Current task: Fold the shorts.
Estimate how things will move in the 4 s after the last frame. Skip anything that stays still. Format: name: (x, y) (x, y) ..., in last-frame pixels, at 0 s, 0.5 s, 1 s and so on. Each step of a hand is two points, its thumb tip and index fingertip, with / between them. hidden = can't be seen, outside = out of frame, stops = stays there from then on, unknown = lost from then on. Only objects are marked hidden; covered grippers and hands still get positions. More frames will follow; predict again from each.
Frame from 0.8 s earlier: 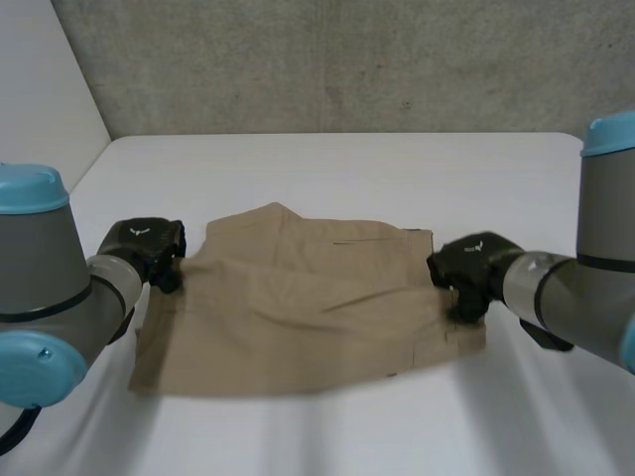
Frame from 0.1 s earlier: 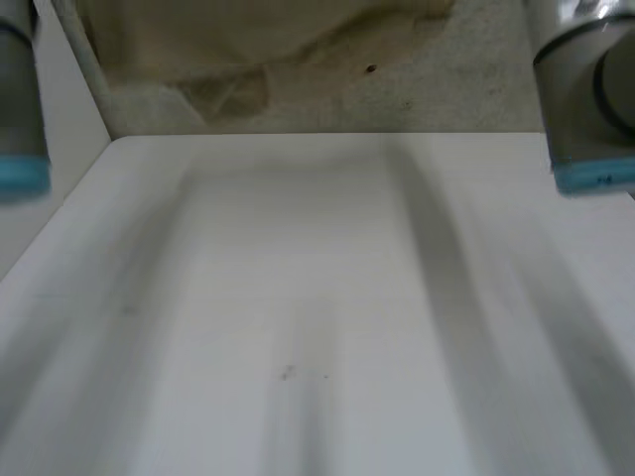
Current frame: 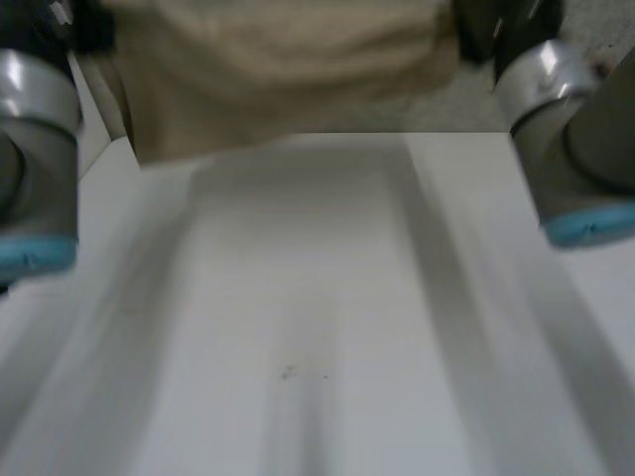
tan shorts: (273, 66) (313, 230) (338, 309) (346, 270) (359, 266) (354, 266) (349, 265) stops
left robot hand: (106, 44)/(107, 22) (146, 263)/(154, 239) (190, 336)/(198, 313) (234, 210)/(238, 180) (253, 202)/(264, 115) (239, 280)/(249, 207) (228, 264)/(237, 190) (225, 251)/(236, 167) (222, 275)/(231, 186)
right robot hand: (466, 55)/(456, 24) (483, 256)/(460, 228) (491, 336)/(464, 310) (483, 244)/(464, 206) (461, 222)/(447, 144) (431, 276)/(415, 227) (450, 259)/(434, 192) (474, 262)/(457, 192) (481, 316)/(468, 257)

